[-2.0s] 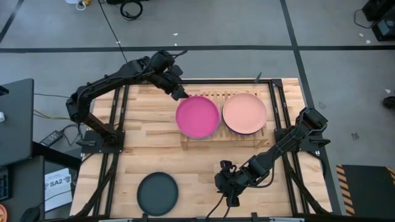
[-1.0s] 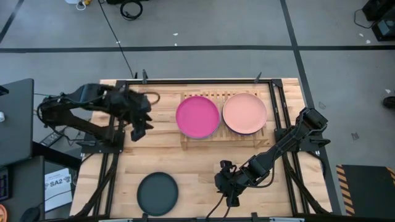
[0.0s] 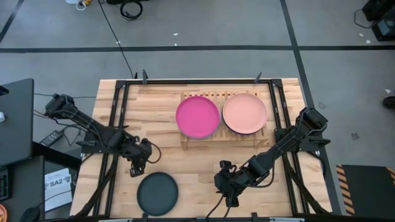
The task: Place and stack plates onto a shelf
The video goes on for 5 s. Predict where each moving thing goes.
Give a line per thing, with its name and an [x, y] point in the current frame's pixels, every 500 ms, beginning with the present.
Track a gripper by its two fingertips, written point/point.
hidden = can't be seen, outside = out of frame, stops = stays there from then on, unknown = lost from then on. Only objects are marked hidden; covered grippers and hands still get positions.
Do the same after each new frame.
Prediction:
dark teal plate: [157, 194] [157, 194] [157, 194] [157, 194] [157, 193] [157, 196] [158, 199] [164, 195] [172, 190] [184, 156] [191, 120]
robot's left gripper: [142, 159]/[143, 165] [145, 169]/[146, 175] [146, 172]/[148, 177] [149, 172]/[150, 177] [150, 174]/[151, 178] [151, 179]/[151, 179] [153, 181]/[153, 181] [162, 181]/[162, 181] [173, 172]/[173, 172] [180, 136]/[180, 136] [180, 93]/[180, 93]

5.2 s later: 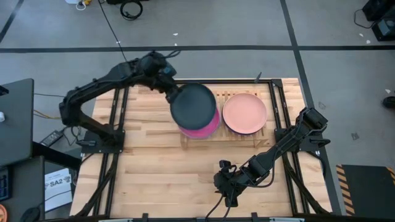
dark teal plate: [193, 107] [195, 110] [196, 113] stops
robot's left gripper: [181, 91]/[181, 91] [187, 102]/[187, 102] [188, 102]/[188, 102] [189, 100]/[190, 101] [192, 96]/[194, 99] [195, 94]/[197, 97] [194, 94]/[196, 97] [194, 91]/[195, 95] [191, 88]/[192, 93] [185, 106]/[185, 112] [148, 104]/[149, 110]
robot's right gripper: [216, 192]/[215, 184] [215, 192]/[214, 184] [215, 192]/[214, 184] [215, 192]/[214, 184] [215, 192]/[214, 184] [215, 192]/[214, 184] [215, 192]/[214, 184] [215, 192]/[214, 184] [215, 191]/[213, 183] [205, 175]/[204, 167] [230, 158]/[227, 149]

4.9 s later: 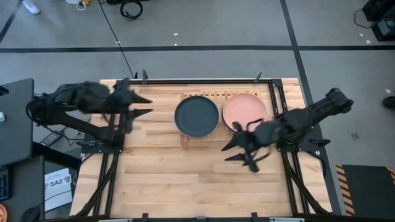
robot's left gripper: [154, 102]/[155, 109] [143, 114]/[144, 120] [152, 124]/[152, 130] [157, 129]/[158, 134] [158, 122]/[159, 128] [159, 120]/[159, 125] stops
robot's right gripper: [224, 162]/[221, 153] [249, 144]/[244, 135] [253, 142]/[248, 132] [260, 140]/[256, 132] [261, 143]/[256, 135] [257, 143]/[253, 136] [259, 142]/[255, 135] [259, 139]/[256, 131] [252, 130]/[252, 122] [251, 132]/[251, 124] [256, 145]/[252, 137]

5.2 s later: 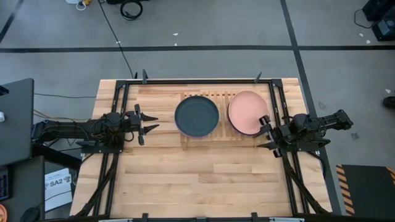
robot's right gripper: [255, 146]/[252, 138] [255, 142]/[253, 134] [264, 154]/[258, 147] [254, 142]/[251, 135] [252, 137]/[250, 130] [255, 142]/[252, 134] [255, 142]/[252, 134] [255, 142]/[252, 134] [255, 142]/[252, 134] [252, 134]/[250, 127] [250, 127]/[250, 120]

